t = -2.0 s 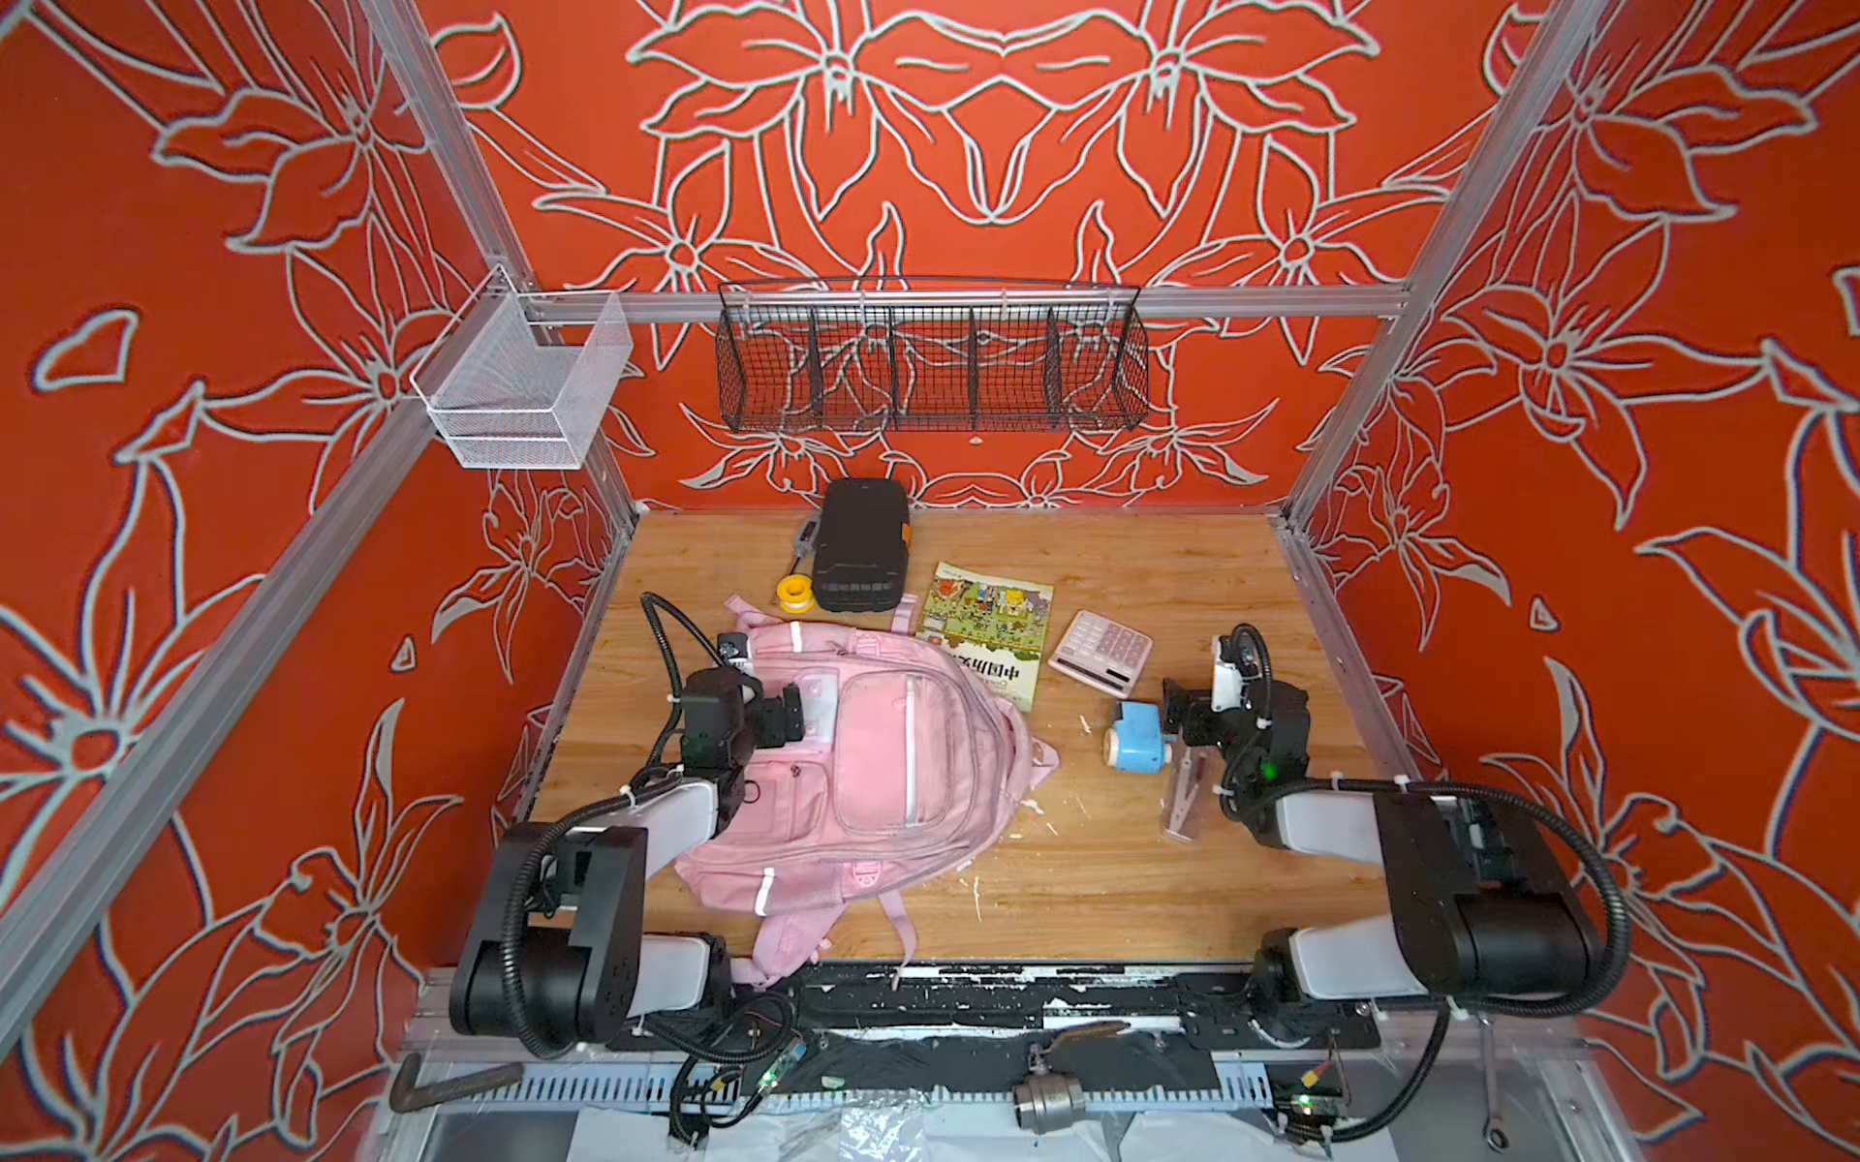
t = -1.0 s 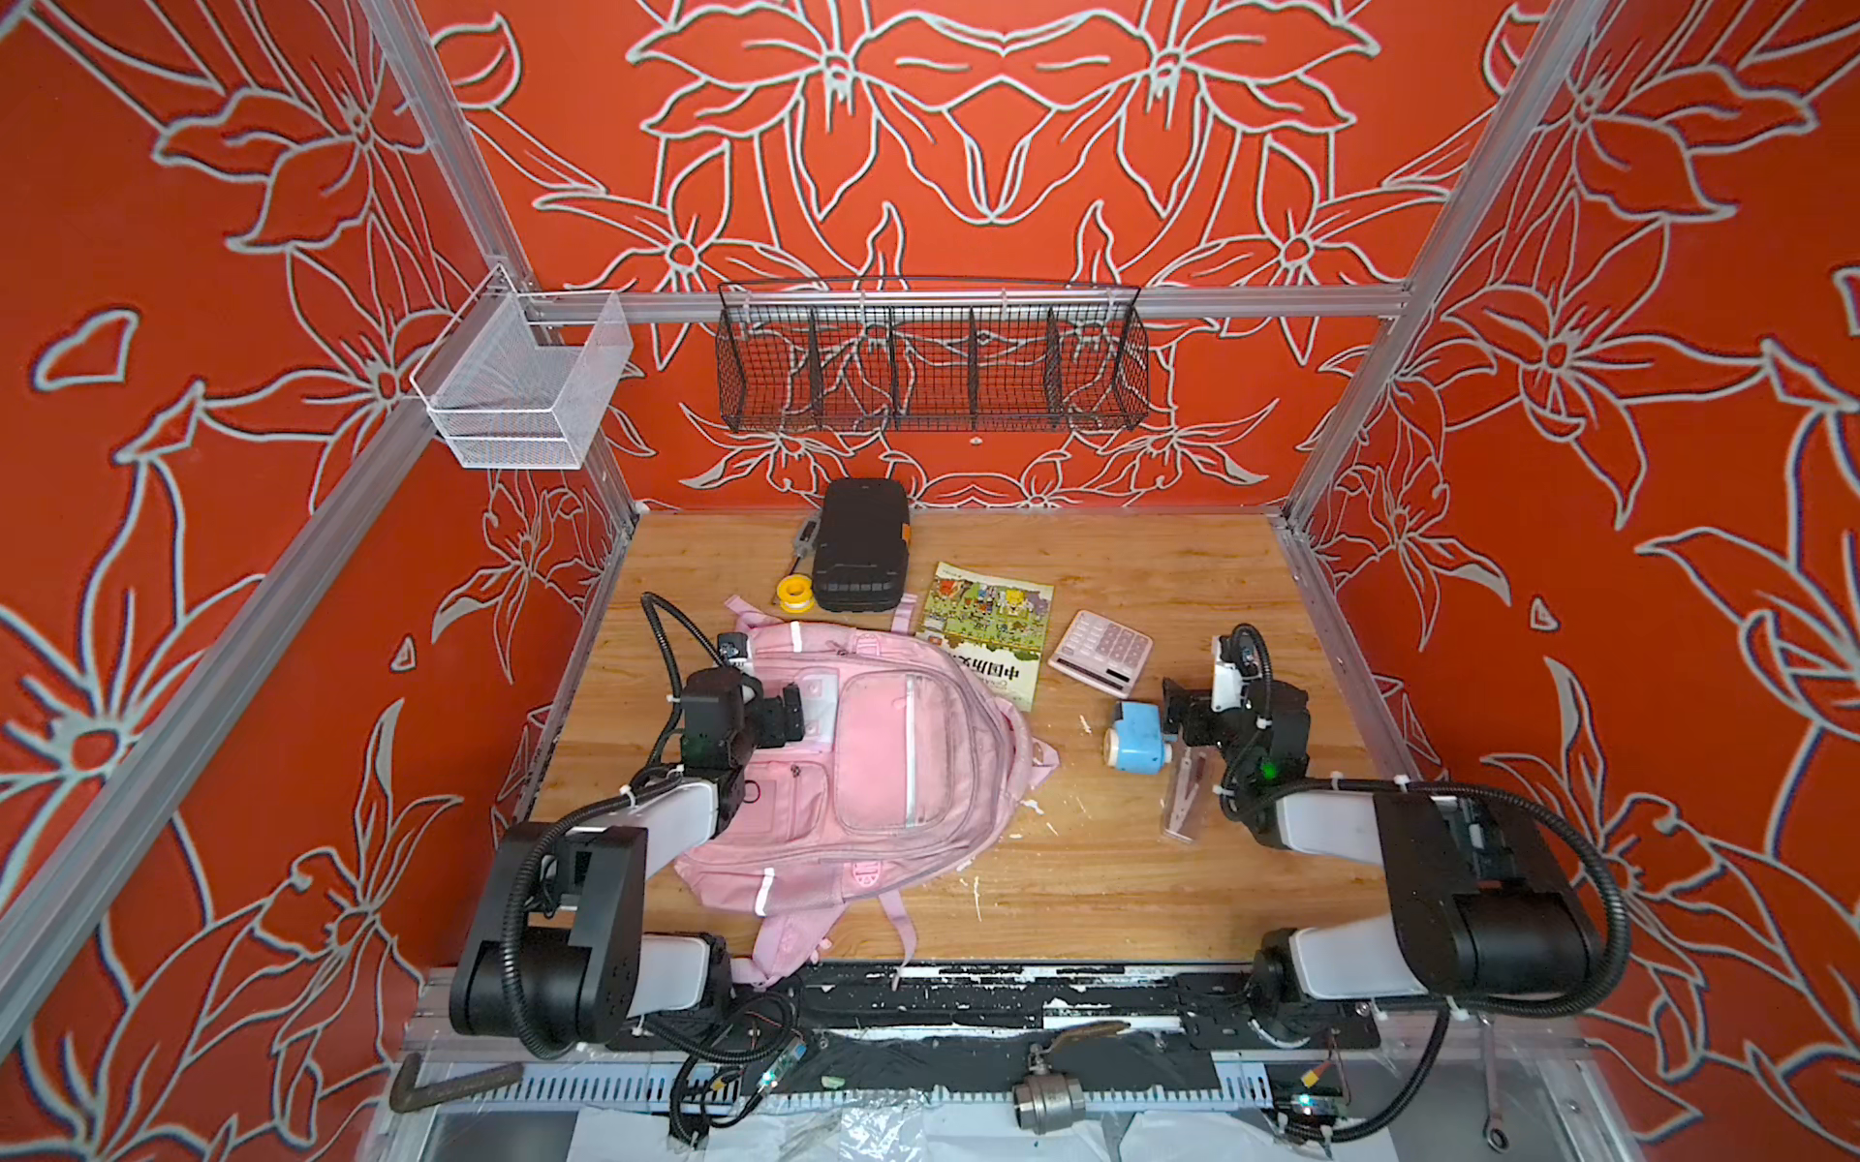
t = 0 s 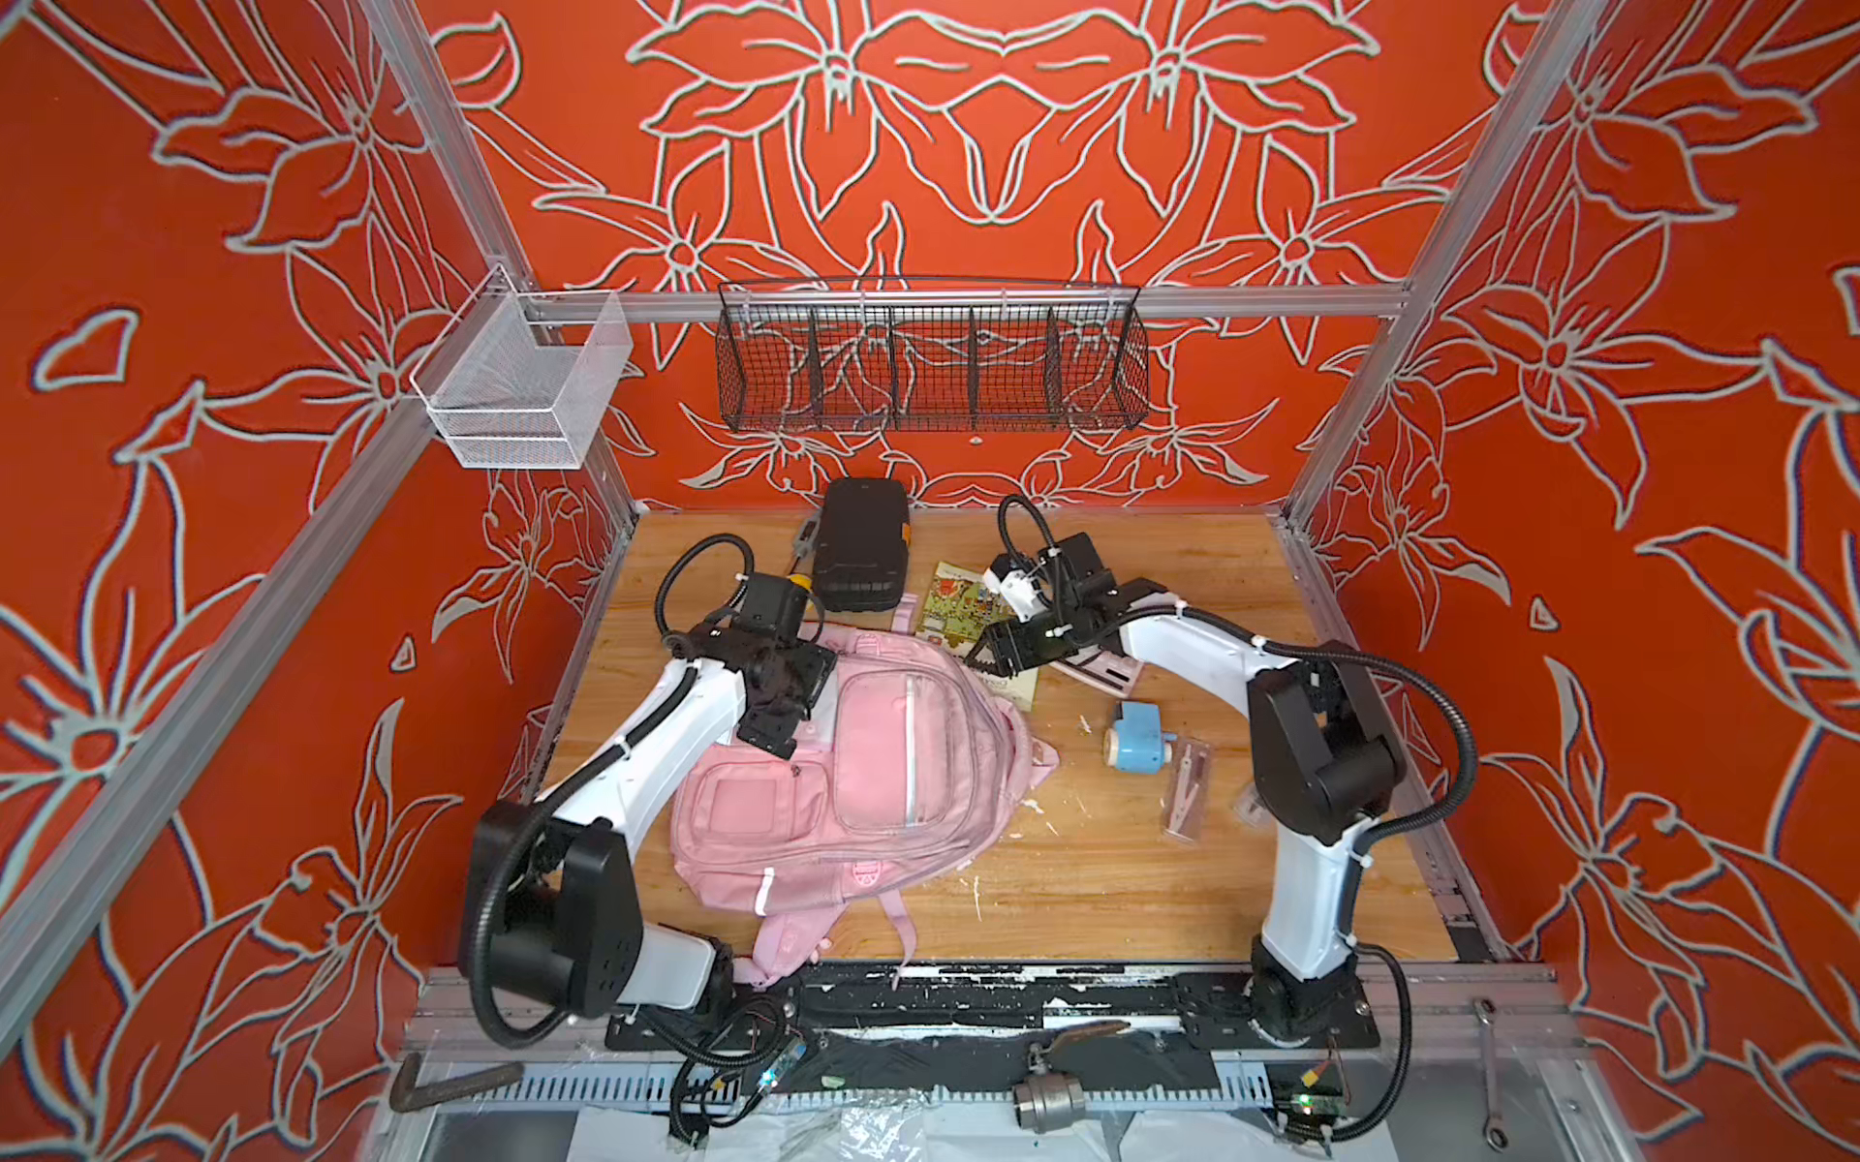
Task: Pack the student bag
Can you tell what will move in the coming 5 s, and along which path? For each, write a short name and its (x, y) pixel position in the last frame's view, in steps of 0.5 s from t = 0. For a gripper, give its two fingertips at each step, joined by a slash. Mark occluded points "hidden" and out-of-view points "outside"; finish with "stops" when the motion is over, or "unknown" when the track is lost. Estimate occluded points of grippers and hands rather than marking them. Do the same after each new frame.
pink backpack: (854, 770) (854, 770) (847, 770) (828, 757) (833, 707) (837, 705) (852, 721) (856, 723) (857, 723) (857, 720) (854, 697)
robot's left gripper: (792, 736)/(823, 677) (801, 689)/(825, 638) (789, 696)/(809, 659) (797, 660)/(799, 658) (818, 588)/(822, 586) (849, 579)/(852, 578) (892, 599)/(896, 599) (907, 602)/(911, 603) (913, 601)/(917, 602) (905, 596)/(909, 596) (878, 568)/(881, 567)
robot's right gripper: (971, 659)/(1002, 650) (960, 694)/(982, 689) (960, 703)/(970, 701) (953, 714)/(958, 713) (957, 711)/(972, 699) (981, 688)/(994, 650) (987, 665)/(994, 632) (975, 673)/(977, 649) (972, 679)/(973, 665) (975, 671)/(976, 669) (978, 712)/(978, 709)

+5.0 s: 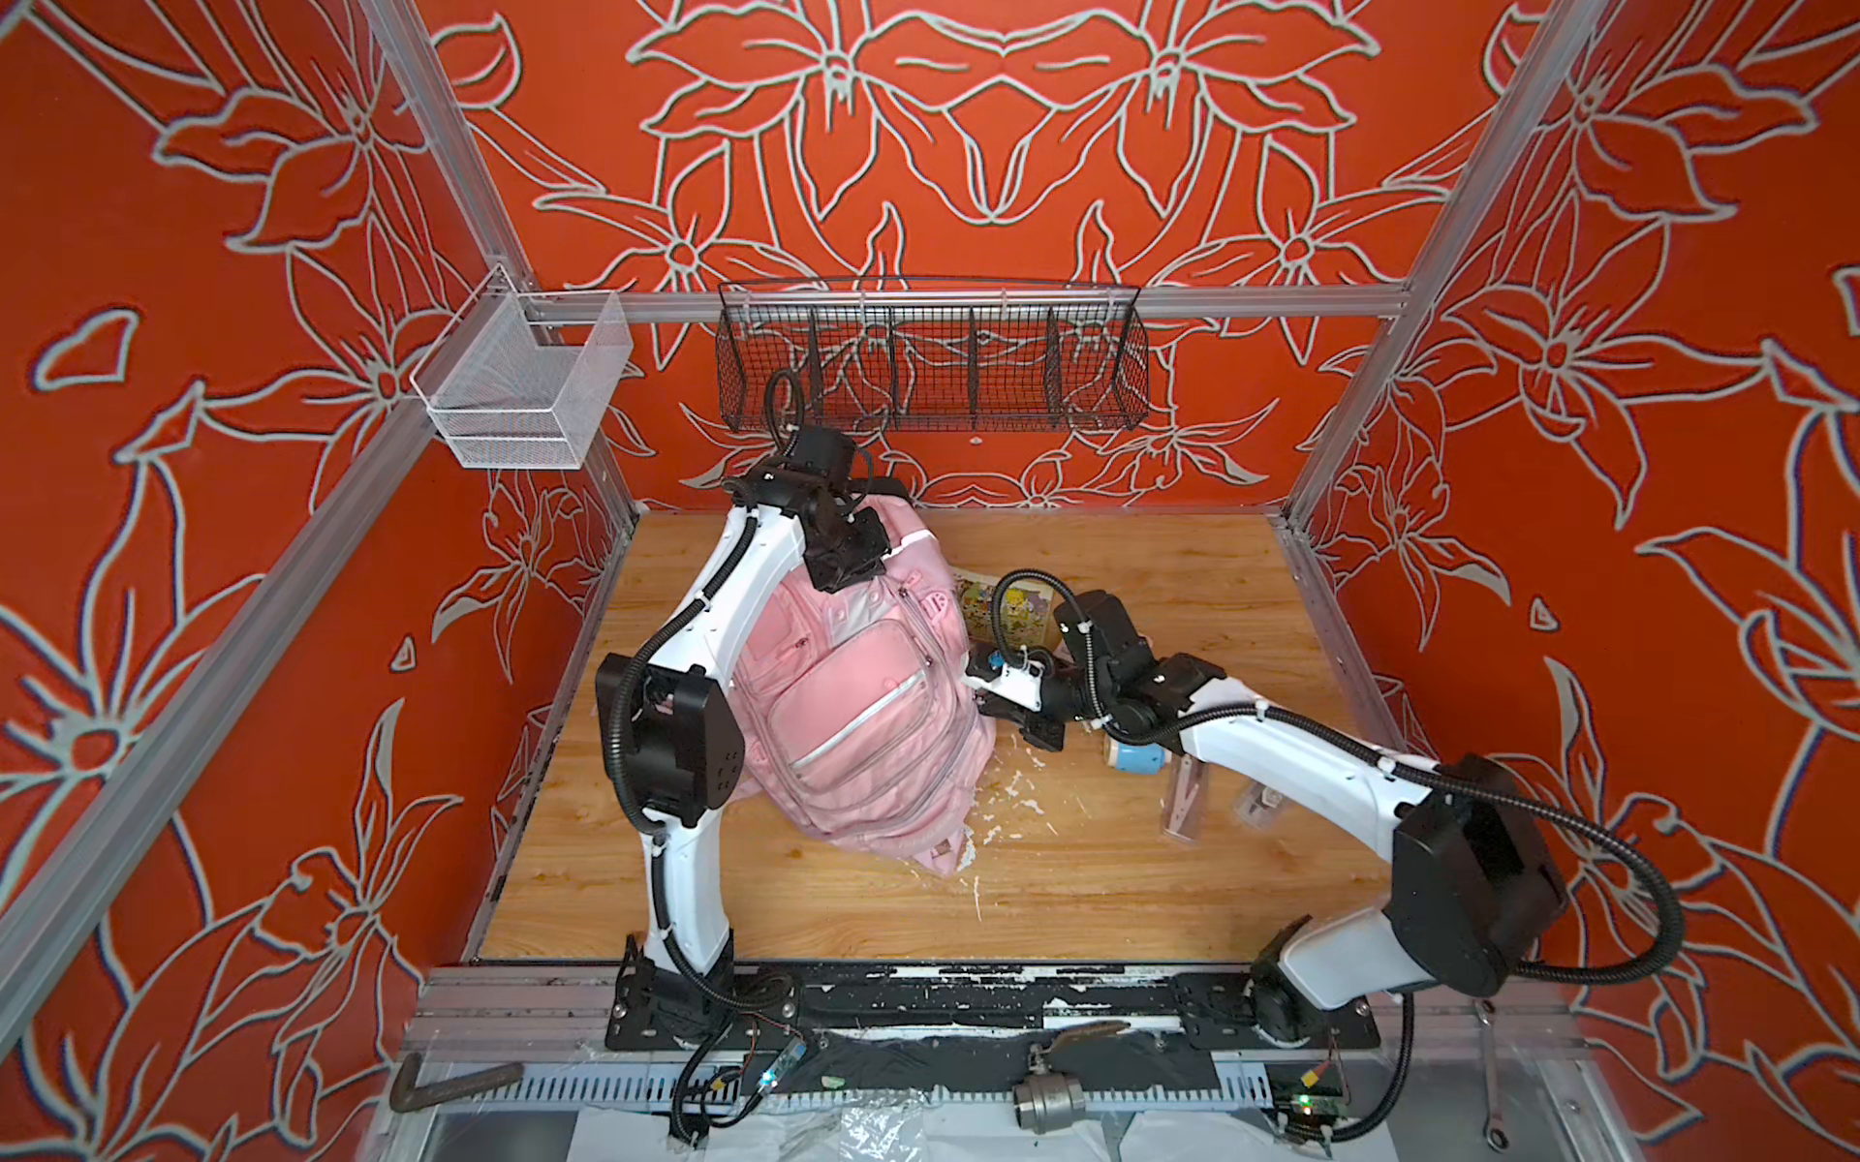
robot's left gripper: (878, 568)/(881, 567) (859, 554)/(862, 552) (831, 574)/(876, 558) (896, 680)/(938, 698) (897, 704)/(938, 724) (918, 711)/(918, 711) (919, 695)/(920, 695) (935, 671)/(936, 671) (927, 665)/(927, 665) (921, 635)/(922, 634) (907, 601)/(907, 600)
robot's right gripper: (978, 711)/(978, 709) (987, 736)/(987, 733) (994, 706)/(994, 703) (1003, 697)/(1003, 694) (1002, 695)/(1002, 693) (1001, 687)/(1002, 684) (975, 630)/(975, 627) (996, 644)/(996, 641) (1012, 665)/(1012, 663) (1004, 701)/(1004, 698) (996, 720)/(997, 716)

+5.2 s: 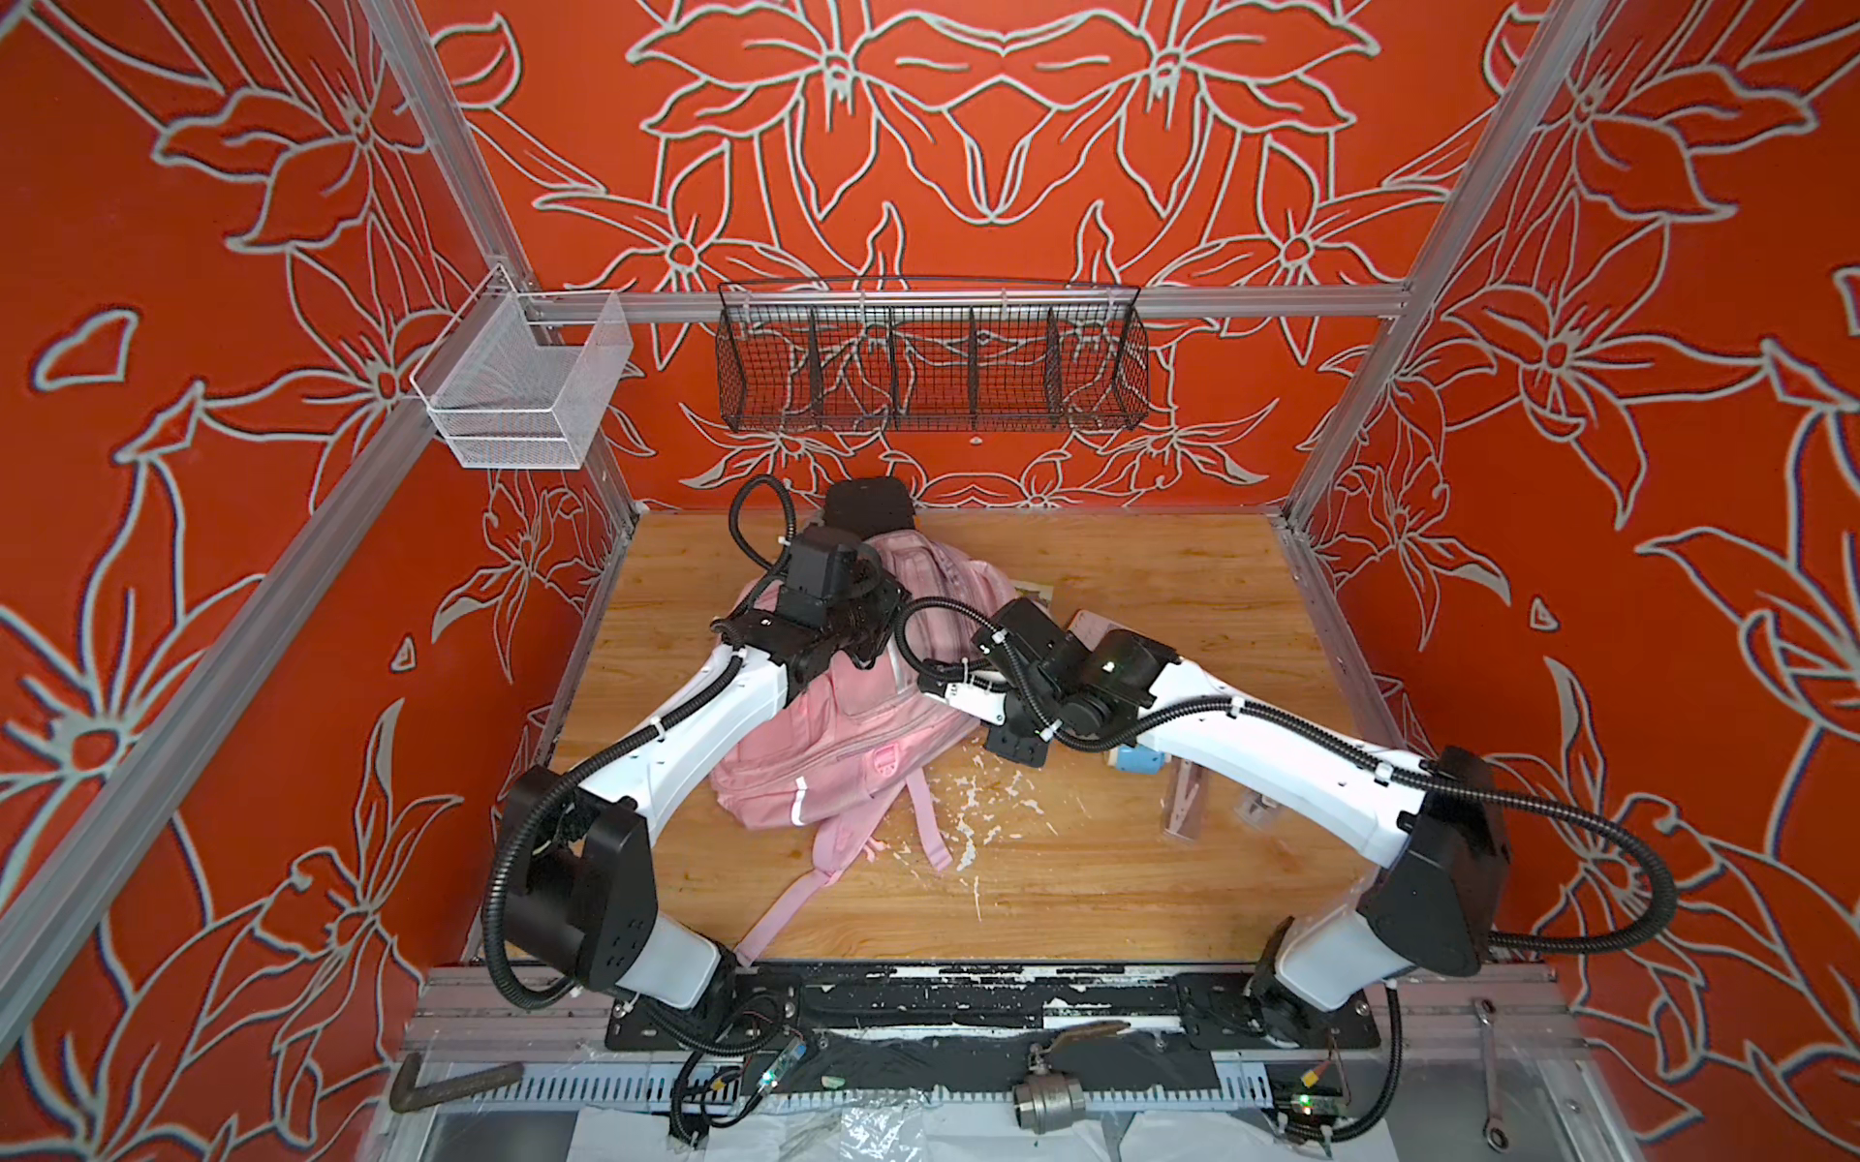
pink backpack: (857, 691) (864, 682) (869, 677) (875, 672) (880, 671) (875, 678) (846, 707) (816, 737) (791, 749) (779, 749) (771, 749)
robot's left gripper: (904, 594)/(904, 593) (901, 578)/(901, 577) (904, 562)/(904, 562) (907, 558)/(907, 557) (911, 553)/(911, 552) (902, 574)/(903, 573) (860, 597)/(860, 597) (823, 653)/(824, 653) (807, 682)/(848, 681) (914, 627)/(954, 616) (938, 644)/(962, 634)
robot's right gripper: (986, 725)/(986, 722) (963, 744)/(964, 741) (941, 765)/(942, 762) (910, 787)/(911, 784) (890, 797)/(892, 794) (884, 828)/(894, 794) (941, 733)/(963, 691) (1005, 666)/(1039, 649) (1004, 657)/(1036, 657) (1007, 668)/(1039, 679) (1005, 691)/(1035, 705)

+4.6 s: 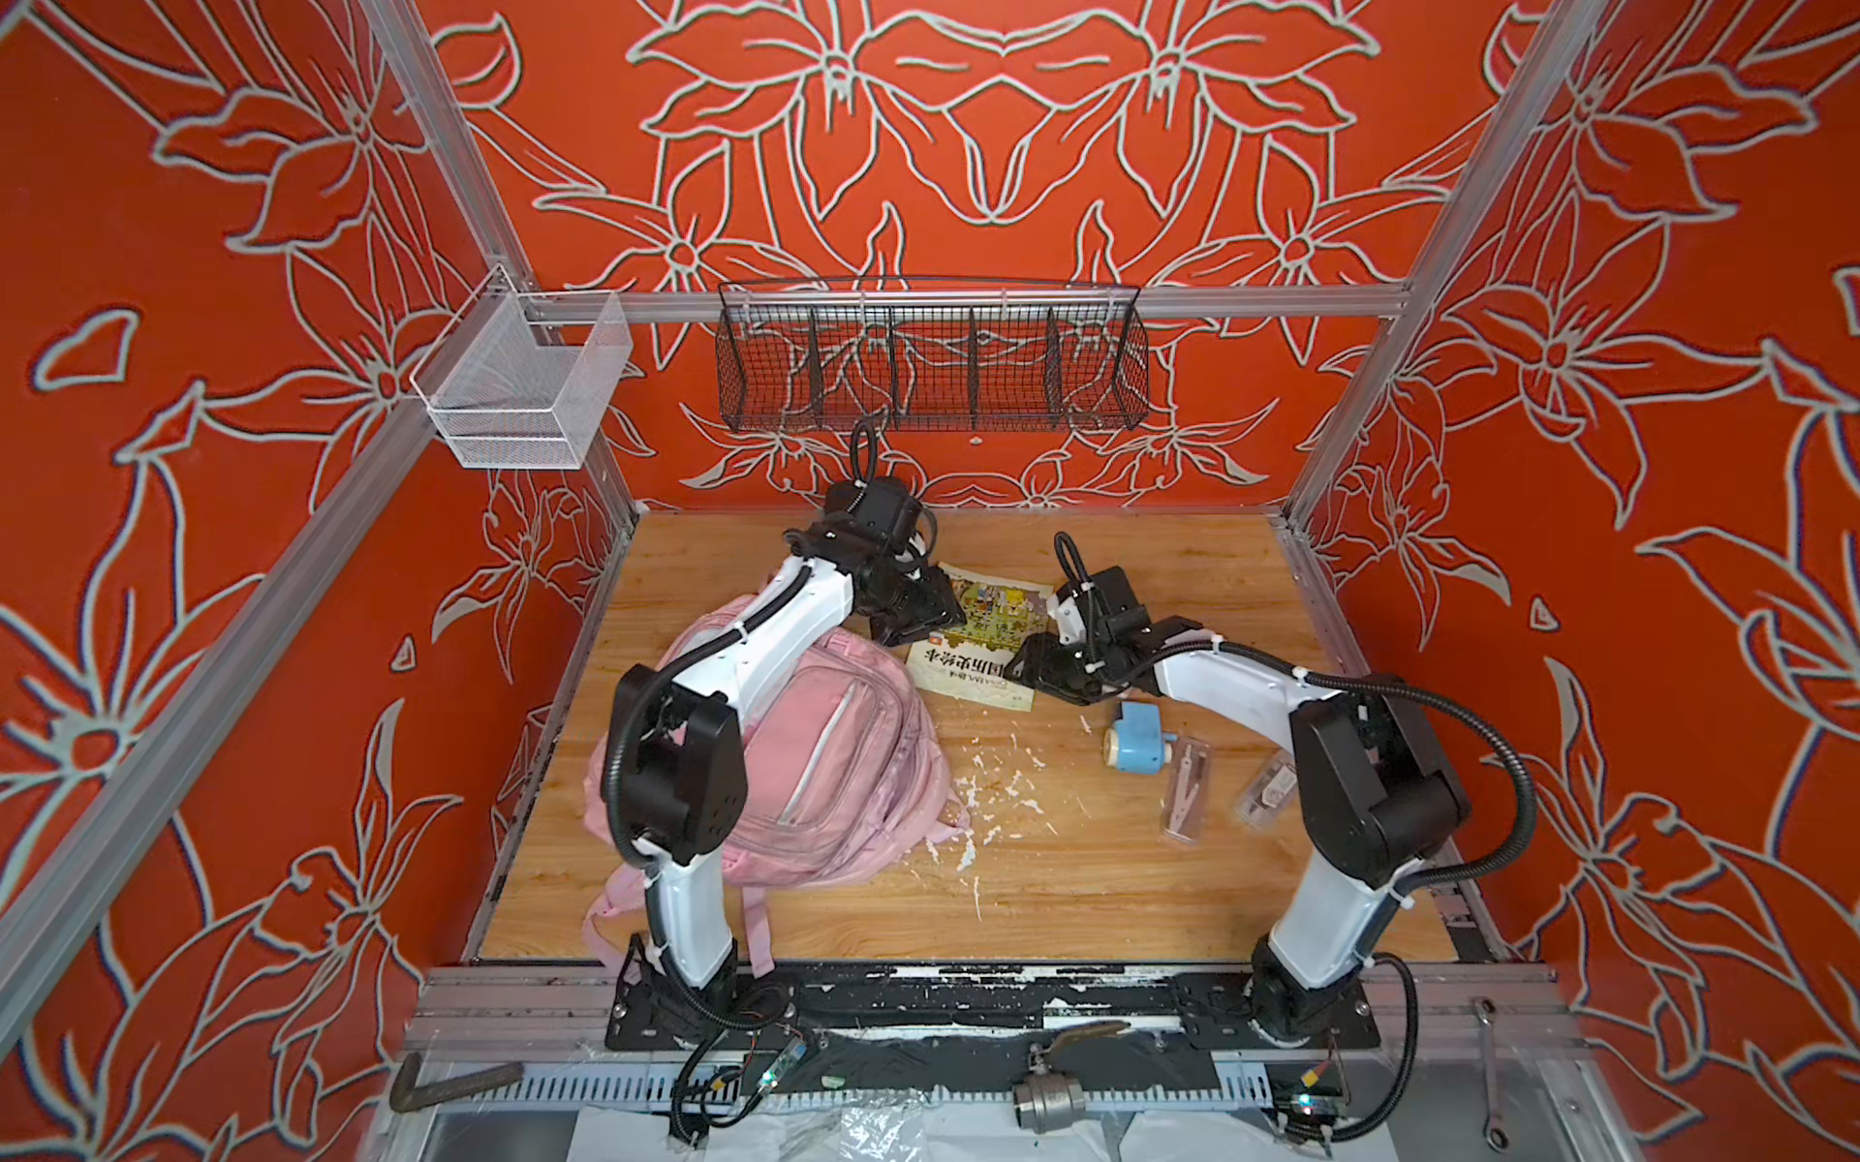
yellow-green picture book: (982, 636) (982, 636) (982, 634) (982, 631) (982, 618) (995, 563) (1002, 633) (994, 627) (983, 606) (1011, 554) (1026, 536)
robot's left gripper: (932, 631)/(964, 620) (938, 644)/(961, 635) (921, 663)/(940, 654) (920, 666)/(936, 657) (919, 651)/(945, 638) (876, 518)/(935, 527) (891, 570)/(931, 627) (908, 573)/(932, 621) (932, 598)/(932, 598) (945, 529)/(946, 529) (963, 529)/(963, 530)
robot's right gripper: (1005, 674)/(1036, 686) (1005, 691)/(1036, 706) (1003, 681)/(1032, 696) (1004, 677)/(1022, 688) (1011, 667)/(1012, 668) (1048, 588)/(1049, 588) (1090, 642)/(1090, 640) (1078, 645)/(1078, 643) (1069, 626)/(1079, 586) (1097, 570)/(1126, 535) (1093, 549)/(1097, 535)

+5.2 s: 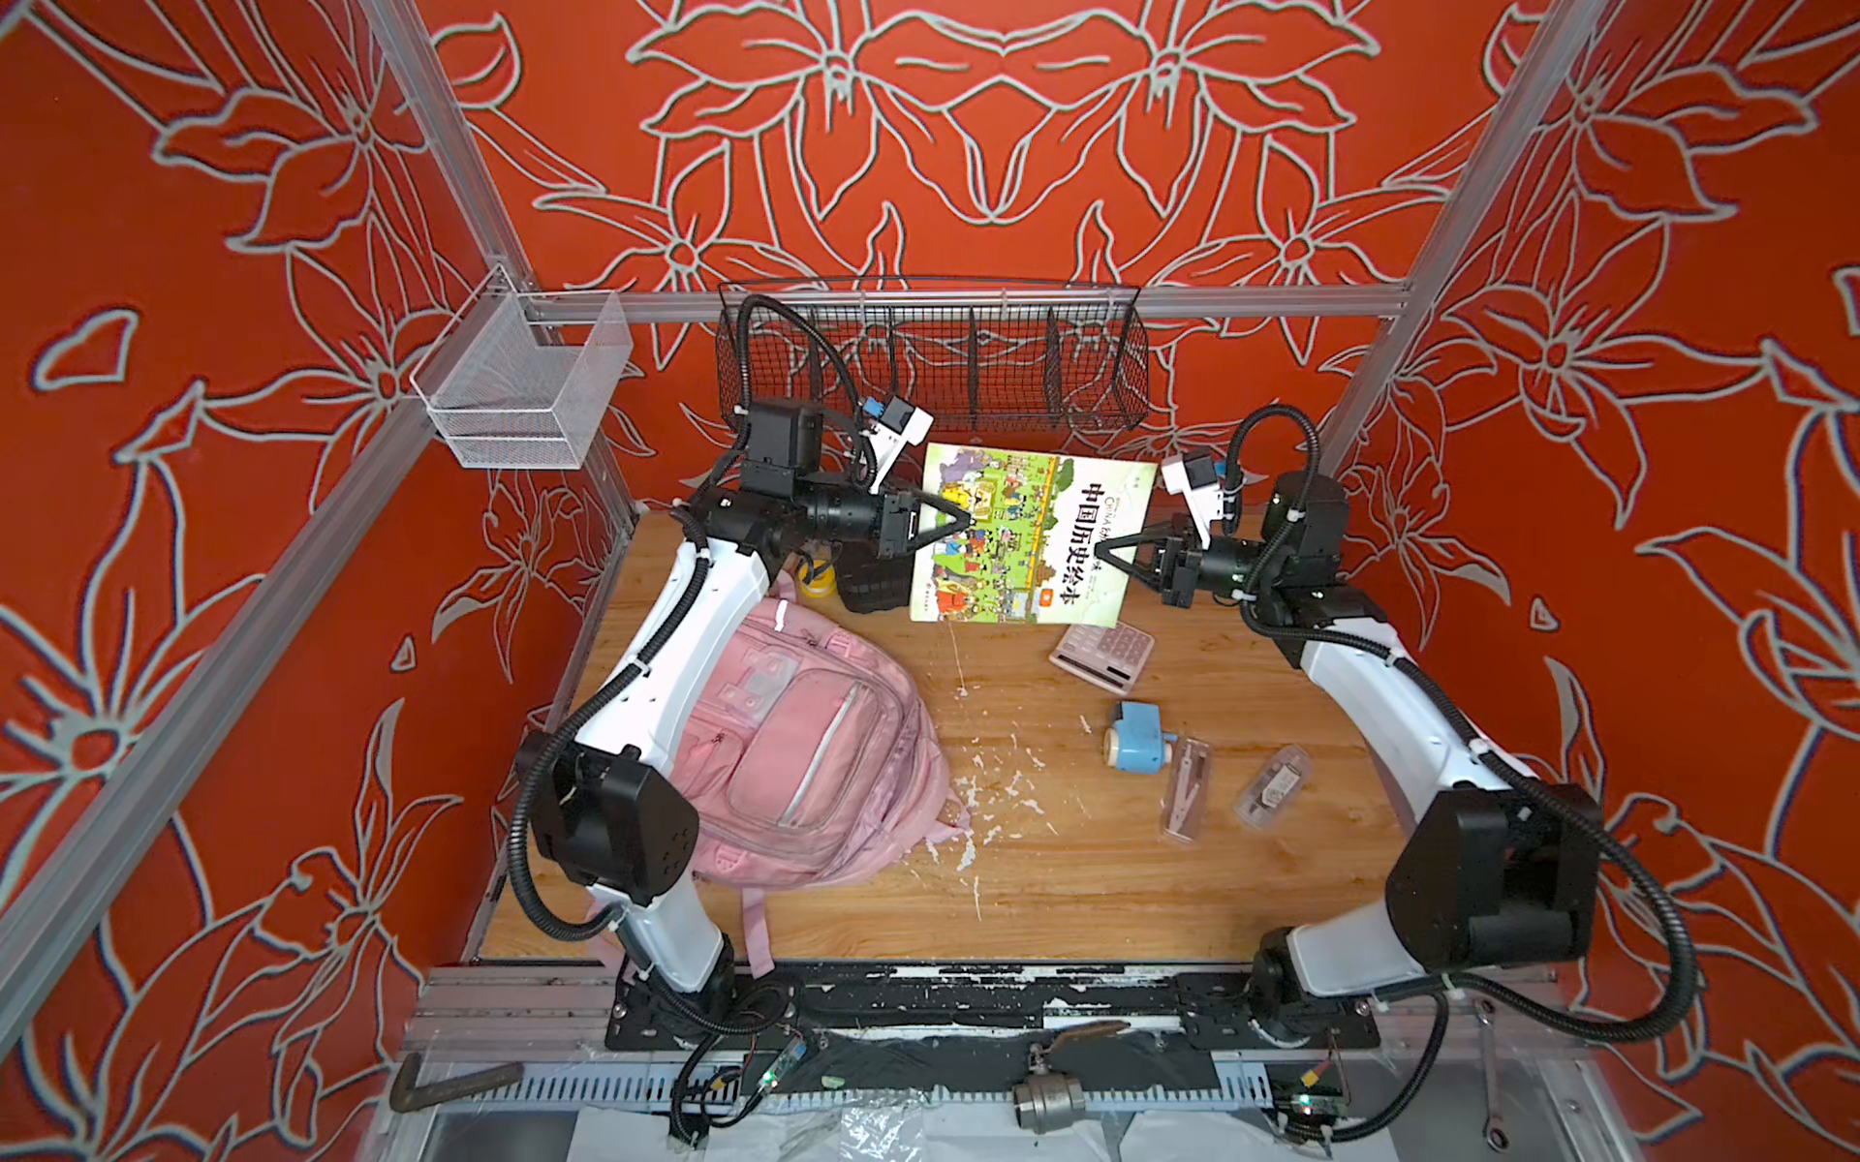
pink backpack: (770, 749) (770, 749) (770, 749) (788, 744) (837, 733) (871, 724) (884, 720) stops
yellow-green picture book: (1029, 535) (1068, 555) (1084, 577) (1080, 595) (1063, 621) (1032, 665) (972, 700) (915, 715) (914, 718) (913, 720) hidden
robot's left gripper: (959, 516)/(965, 522) (833, 590)/(890, 603) (811, 736)/(869, 750) (842, 765)/(843, 766) (881, 683)/(882, 683) (896, 657)/(897, 657) (913, 656)/(914, 656) (914, 655)/(916, 655) (912, 650)/(913, 650) (910, 649)/(911, 649) (932, 673)/(937, 674)
robot's right gripper: (1094, 550)/(1095, 548) (1122, 565)/(1122, 565) (1135, 592)/(1135, 592) (1131, 609)/(1132, 609) (1110, 626)/(1111, 627) (1101, 661)/(1102, 662) (1007, 693)/(1008, 693) (949, 693)/(950, 694) (939, 699)/(962, 716) (1010, 689)/(1048, 703) (1095, 683)/(1136, 693)

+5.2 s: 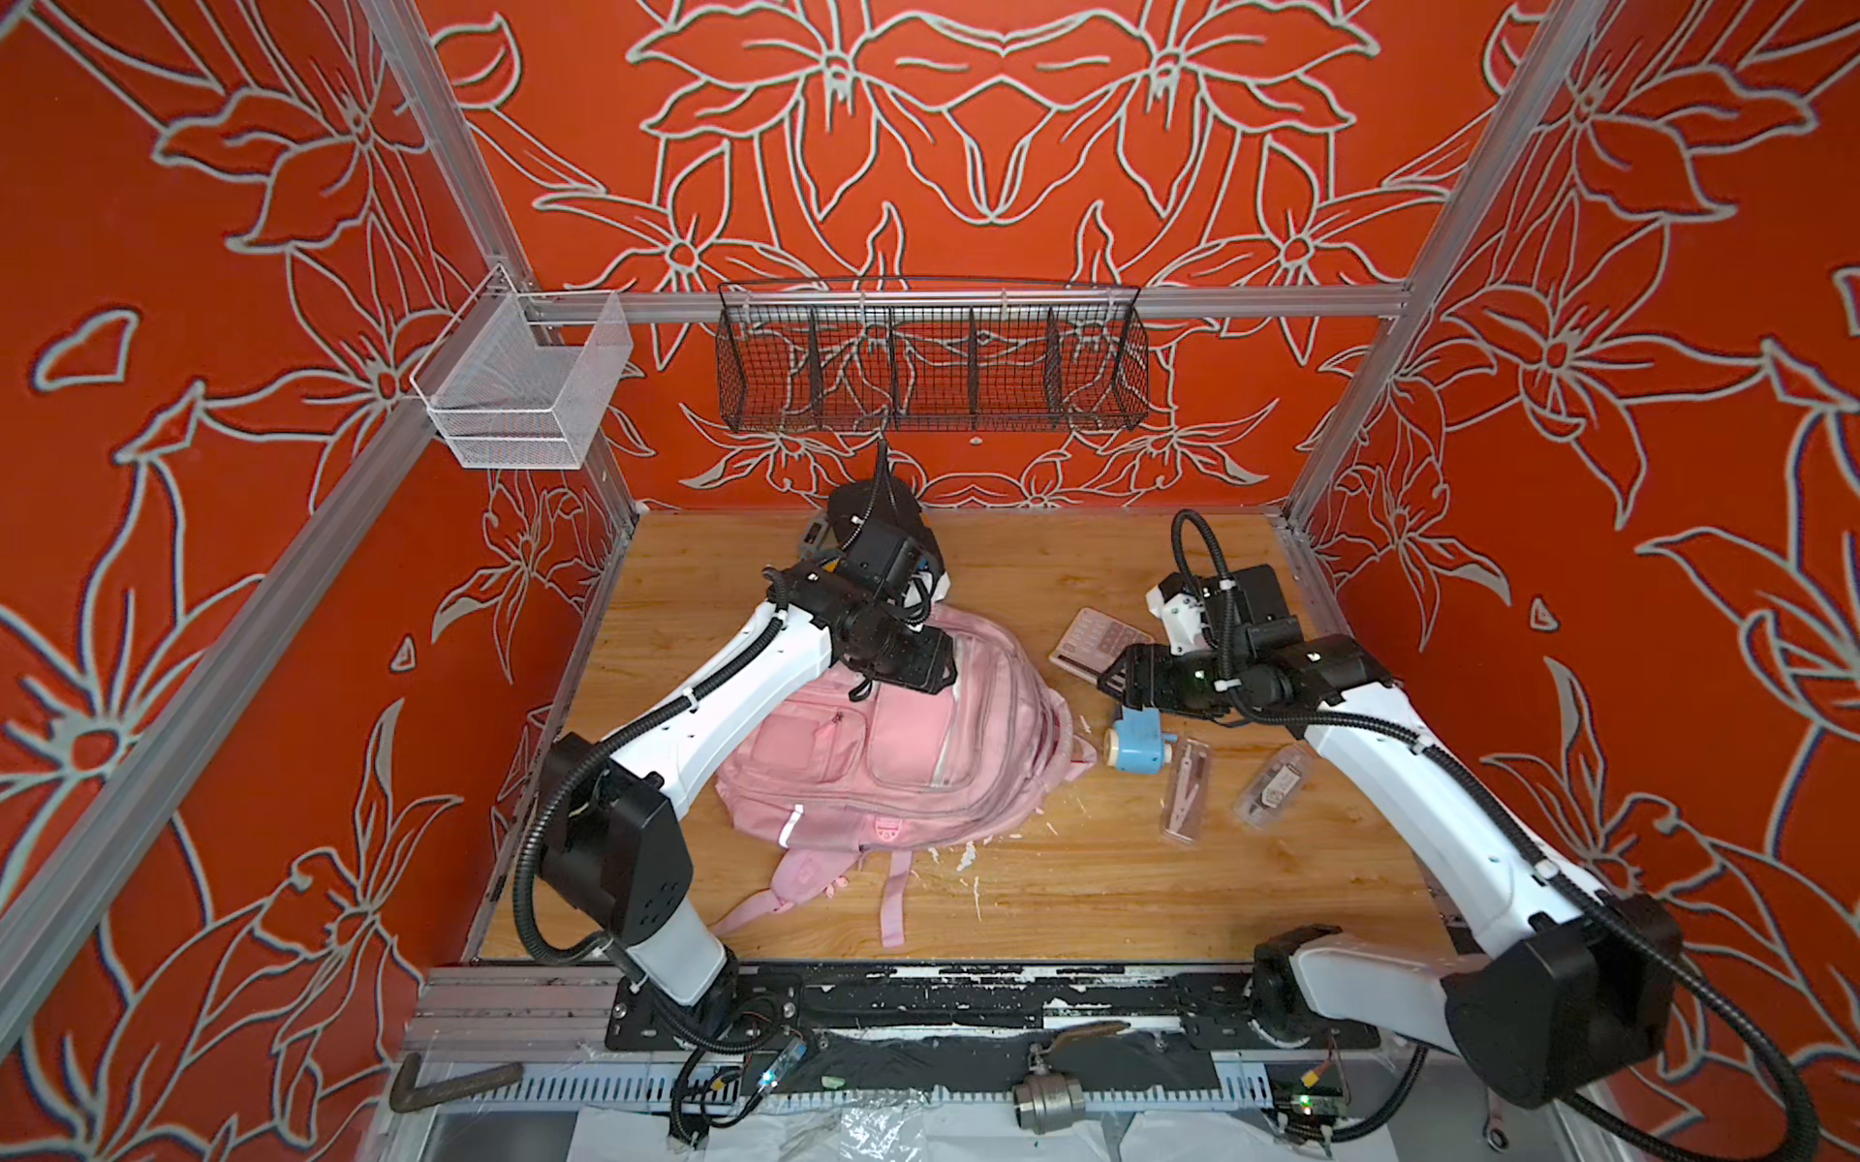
robot's left gripper: (921, 668)/(954, 678) (860, 740)/(875, 789) (839, 815)/(839, 869) (840, 821)/(841, 843) (861, 803)/(861, 804) (880, 795)/(880, 796) (912, 786)/(912, 787) (920, 790)/(921, 790) (923, 788)/(923, 789) (920, 784)/(920, 784) (894, 778)/(894, 779)
robot's right gripper: (1099, 683)/(1141, 691) (1086, 709)/(1121, 709) (1067, 728)/(1097, 728) (1048, 749)/(1070, 750) (1008, 690)/(1027, 689) (999, 641)/(1014, 633) (1006, 786)/(1012, 768) (955, 807)/(963, 787) (943, 796)/(950, 780) (945, 775)/(947, 771) (1005, 751)/(1008, 748)

